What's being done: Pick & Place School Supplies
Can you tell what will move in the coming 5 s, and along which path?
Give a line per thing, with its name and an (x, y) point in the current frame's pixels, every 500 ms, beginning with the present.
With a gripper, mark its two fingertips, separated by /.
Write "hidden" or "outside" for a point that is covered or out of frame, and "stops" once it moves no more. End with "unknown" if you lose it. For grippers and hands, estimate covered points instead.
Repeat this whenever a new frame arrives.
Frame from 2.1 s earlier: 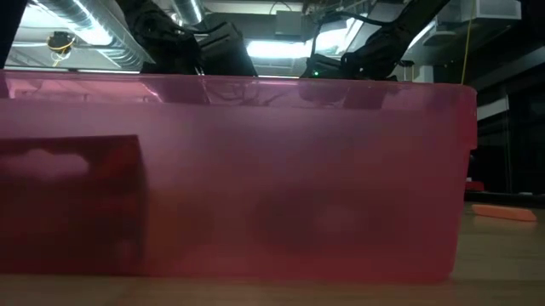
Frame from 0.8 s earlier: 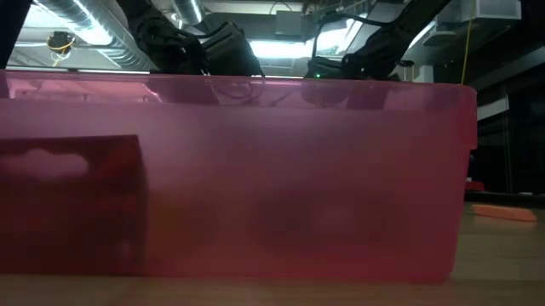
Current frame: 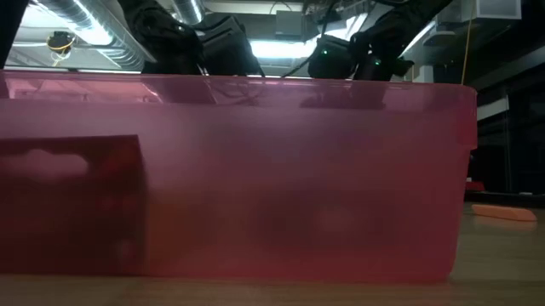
left gripper: (215, 165)/(241, 161) (213, 162)/(239, 158) (211, 159)/(236, 155) (209, 157)/(234, 153) (208, 157)/(234, 153) (207, 156)/(232, 151) (207, 156)/(232, 151) (205, 154)/(231, 150) (204, 152)/(230, 148) (200, 146)/(229, 140) (188, 125)/(232, 112)
right gripper: (319, 166)/(353, 168) (315, 170)/(347, 173) (310, 175)/(341, 177) (307, 180)/(336, 182) (307, 185)/(331, 187) (307, 185)/(325, 187) (307, 184)/(320, 186) (305, 183)/(317, 184) (303, 180)/(315, 181) (303, 173)/(315, 174) (308, 153)/(321, 155)

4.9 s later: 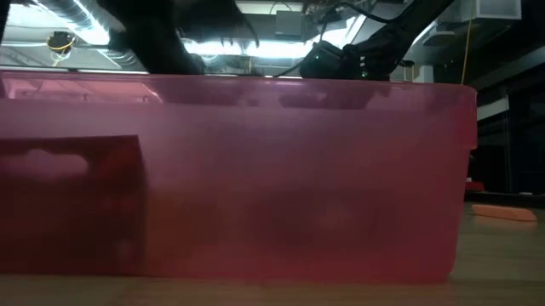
yellow and green crayon box: hidden hidden hidden (260, 19) (146, 29) (160, 92) hidden hidden hidden hidden hidden
left gripper: (192, 128)/(234, 115) (172, 113)/(221, 99) (152, 98)/(209, 84) (139, 89)/(200, 74) (128, 89)/(194, 73) (98, 89)/(166, 76) (91, 100)/(153, 94) (119, 136)/(174, 131) (141, 155)/(189, 151) (162, 175)/(205, 170) (165, 171)/(206, 168)
right gripper: (307, 166)/(318, 167) (315, 104)/(330, 107) (323, 42)/(342, 46) outside (158, 4)/(175, 17) (183, 4)/(181, 31) (227, 31)/(241, 62) (254, 54)/(268, 75) (277, 48)/(291, 66) (299, 43)/(315, 57) (321, 35)/(335, 49)

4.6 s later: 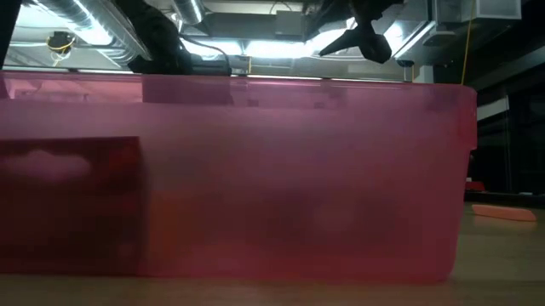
left gripper: (166, 178)/(209, 174) (164, 169)/(205, 167) (162, 159)/(201, 159) (162, 174)/(197, 174) (154, 186)/(187, 186) (141, 187)/(169, 187) (145, 187)/(165, 187) (148, 186)/(164, 186) (150, 184)/(166, 184) (144, 176)/(159, 176) (122, 158)/(138, 158)
right gripper: (304, 42)/(319, 55) (325, 33)/(339, 48) (347, 24)/(358, 41) (351, 24)/(364, 41) stops

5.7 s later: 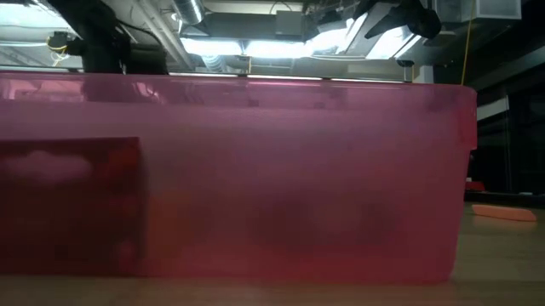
left gripper: (115, 166)/(130, 166) (134, 180)/(149, 180) (142, 186)/(157, 186) (145, 188)/(163, 188) (148, 191)/(169, 191) (149, 157)/(174, 157) (151, 156)/(177, 156) (143, 165)/(168, 165) (132, 174)/(158, 174) (129, 182)/(155, 182) (148, 151)/(182, 146)
right gripper: (352, 20)/(364, 37) (353, 18)/(365, 35) (353, 17)/(365, 35) (353, 17)/(365, 35) (353, 17)/(365, 35) (352, 16)/(364, 34) (350, 15)/(362, 33) (352, 15)/(365, 32) (355, 14)/(368, 31) (358, 17)/(372, 35) (367, 32)/(383, 48)

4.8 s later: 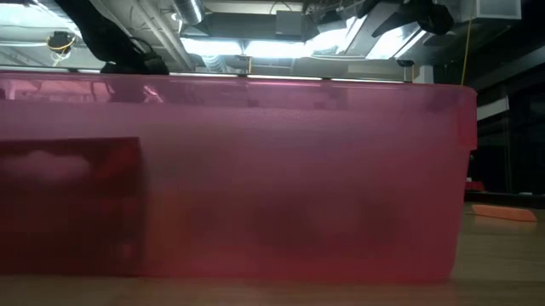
left gripper: (130, 180)/(158, 180) (175, 106)/(220, 94) (205, 67)/(245, 51) (223, 44)/(260, 25) outside outside outside outside outside outside outside
right gripper: (358, 18)/(372, 36) (381, 53)/(399, 66) (369, 118)/(400, 126) (360, 163)/(398, 166) (354, 176)/(393, 178) (357, 187)/(395, 188) (358, 186)/(394, 188) (361, 163)/(395, 168) (345, 171)/(379, 175) (324, 193)/(354, 195) (319, 197)/(348, 199)

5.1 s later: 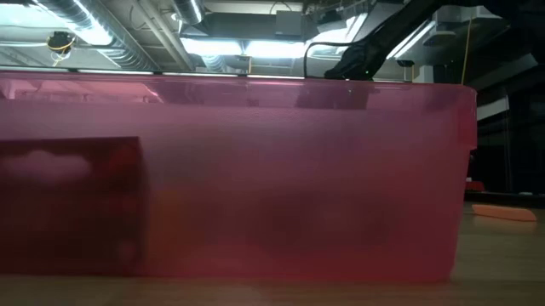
right gripper: (319, 197)/(347, 199) (323, 197)/(349, 199) (327, 199)/(349, 200) (332, 201)/(348, 203) (346, 194)/(359, 195) (377, 186)/(391, 187) (411, 186)/(425, 188) (441, 182)/(458, 184) (474, 172)/(495, 172) (498, 179)/(522, 179) (498, 200)/(516, 200)

